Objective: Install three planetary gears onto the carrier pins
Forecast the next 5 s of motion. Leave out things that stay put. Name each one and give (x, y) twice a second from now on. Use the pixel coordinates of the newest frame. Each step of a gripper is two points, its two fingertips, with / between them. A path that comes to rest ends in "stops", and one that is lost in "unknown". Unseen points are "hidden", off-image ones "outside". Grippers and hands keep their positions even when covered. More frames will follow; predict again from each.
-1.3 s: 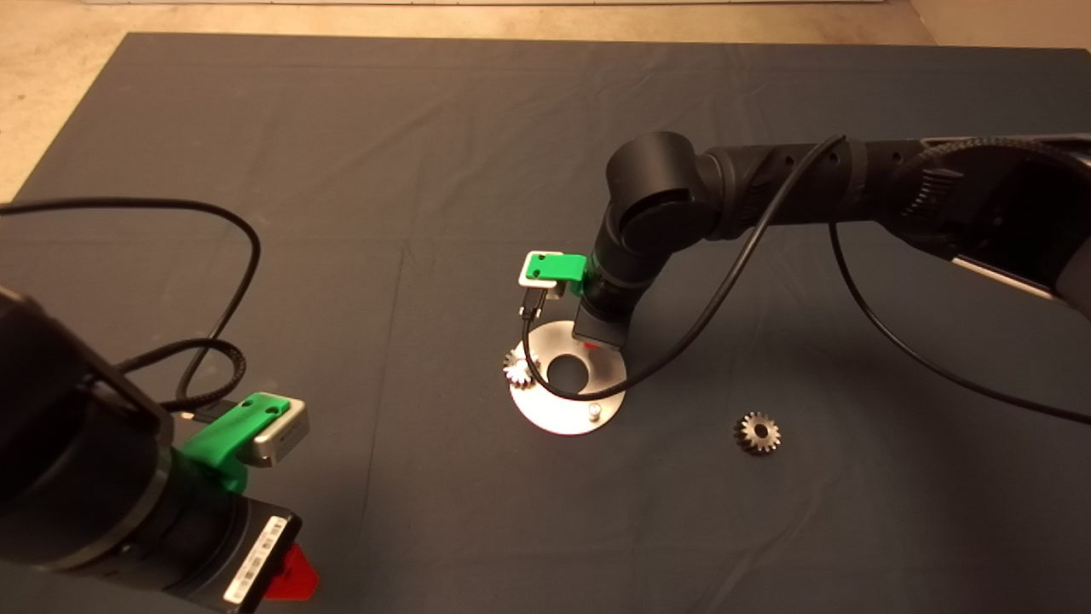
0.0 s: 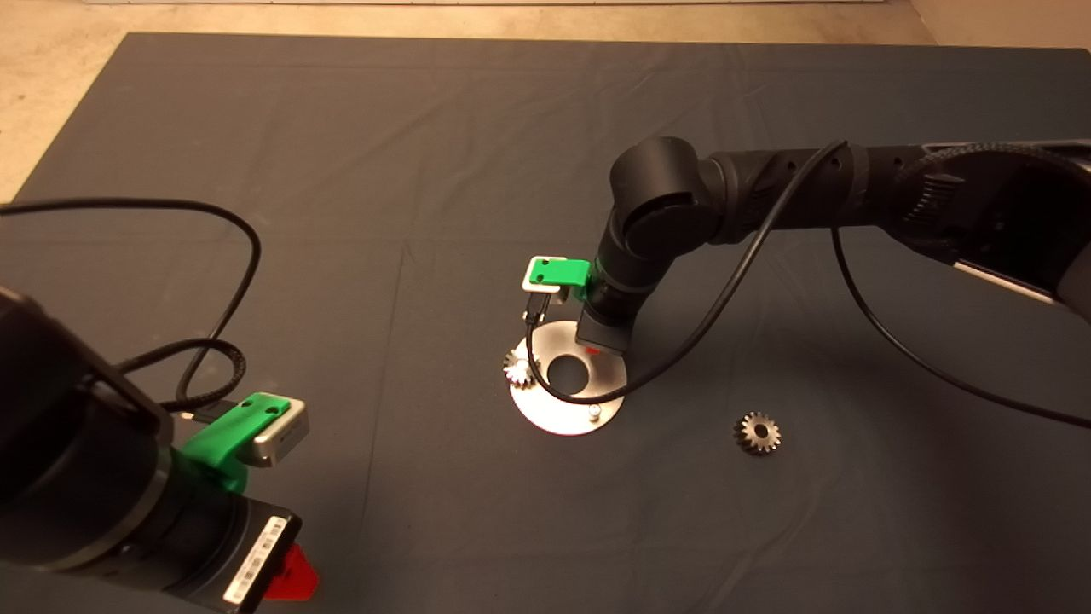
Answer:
left gripper: (314, 592)/(317, 578) (314, 592)/(317, 578) (314, 592)/(317, 578) (314, 592)/(317, 578) (314, 594)/(317, 580) (316, 595)/(319, 582) (319, 599)/(323, 586) (322, 604)/(327, 590) (326, 609)/(331, 595) stops
right gripper: (590, 355)/(600, 324) (590, 355)/(601, 324) (591, 355)/(601, 324) (592, 355)/(602, 323) (591, 357)/(609, 313) (641, 368)/(664, 315) (699, 398)/(723, 339) (735, 437)/(759, 372) (771, 476)/(795, 406) (778, 485)/(800, 414) (765, 474)/(783, 404)

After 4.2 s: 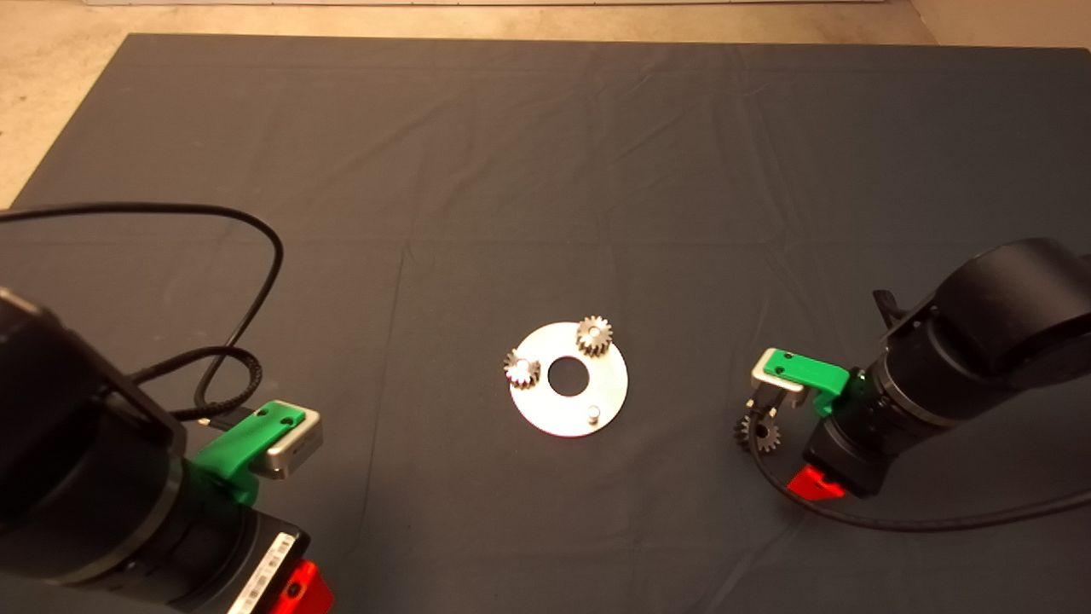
right gripper: (786, 491)/(810, 420) (773, 480)/(793, 410) (765, 471)/(780, 401) (786, 476)/(789, 403) (797, 478)/(792, 403) (781, 473)/(778, 400) (765, 468)/(763, 397) (757, 464)/(755, 399) (757, 459)/(755, 407) (754, 456)/(752, 411) (747, 455)/(745, 411)

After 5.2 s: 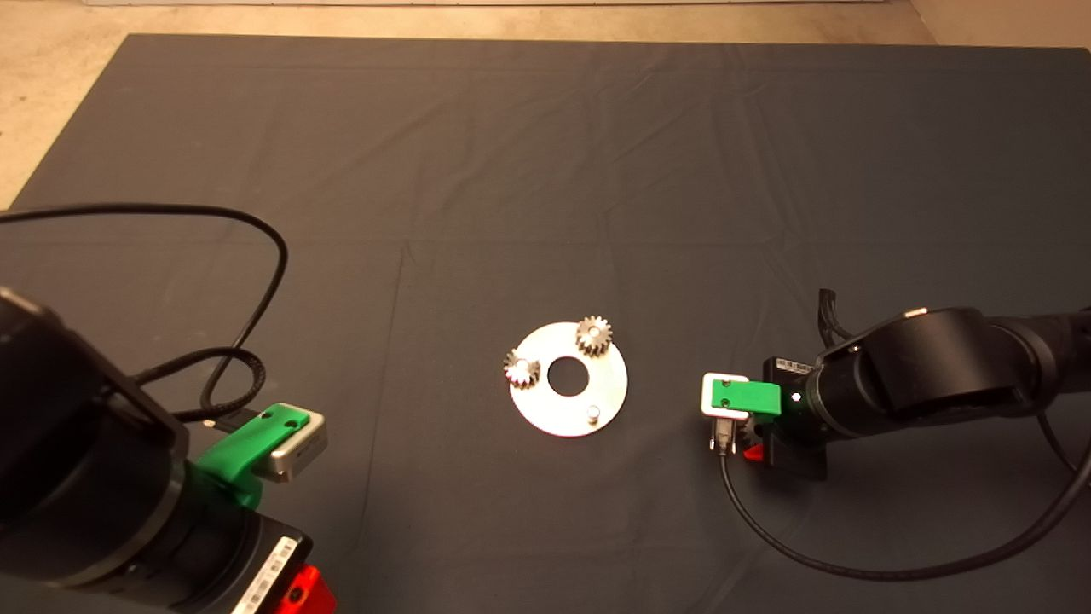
small metal gear: (745, 432) (745, 432) (746, 432) (747, 431) (749, 431) (752, 430) (740, 428) (712, 422) (686, 408) (652, 383) (627, 374)
right gripper: (743, 454)/(742, 411) (743, 454)/(742, 411) (745, 454)/(743, 411) (747, 454)/(745, 411) (750, 453)/(748, 410) (753, 452)/(752, 410) (740, 451)/(740, 408) (707, 447)/(714, 402) (676, 433)/(688, 390) (641, 406)/(656, 366) (617, 395)/(632, 357)

